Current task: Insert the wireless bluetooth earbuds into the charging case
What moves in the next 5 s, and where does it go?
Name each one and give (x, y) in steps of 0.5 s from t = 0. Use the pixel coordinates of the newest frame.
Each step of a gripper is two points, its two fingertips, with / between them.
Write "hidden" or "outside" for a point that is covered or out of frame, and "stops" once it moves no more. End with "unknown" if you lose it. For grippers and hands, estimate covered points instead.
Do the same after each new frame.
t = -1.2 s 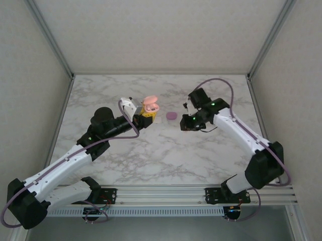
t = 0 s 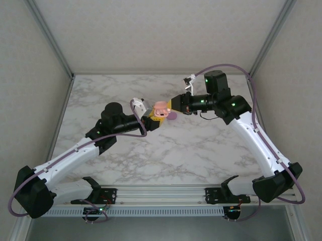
robot's right gripper: (167, 106)/(168, 107) (166, 107)/(167, 107) (165, 107)/(166, 107) (164, 107)/(166, 108) (164, 107)/(167, 109) (165, 107)/(168, 109) (166, 107)/(168, 108) (165, 106)/(168, 107) (174, 102)/(180, 104) (170, 94)/(178, 97) (162, 96)/(170, 100)

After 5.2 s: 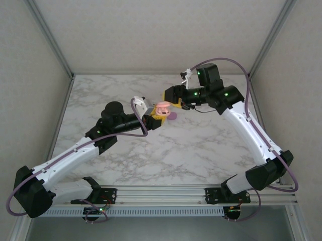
pink charging case: (163, 109) (161, 108) (162, 107) (166, 116) (170, 124) (173, 131) stops
robot's left gripper: (162, 110)/(165, 116) (162, 106)/(165, 112) (163, 106)/(166, 112) (162, 105)/(167, 115) (144, 104)/(155, 114) (136, 102)/(150, 111) (135, 102)/(151, 111) (121, 100)/(140, 106) (85, 120)/(103, 115) (88, 118)/(106, 115) (92, 118)/(109, 115)
robot's right gripper: (162, 99)/(168, 102) (162, 108)/(166, 112) (162, 106)/(163, 109) (166, 104)/(167, 107) (174, 110)/(176, 113) (171, 129)/(174, 131) (169, 129)/(174, 133) (194, 116)/(207, 121) (215, 123)/(230, 124) (206, 121)/(223, 121) (208, 117)/(225, 118)

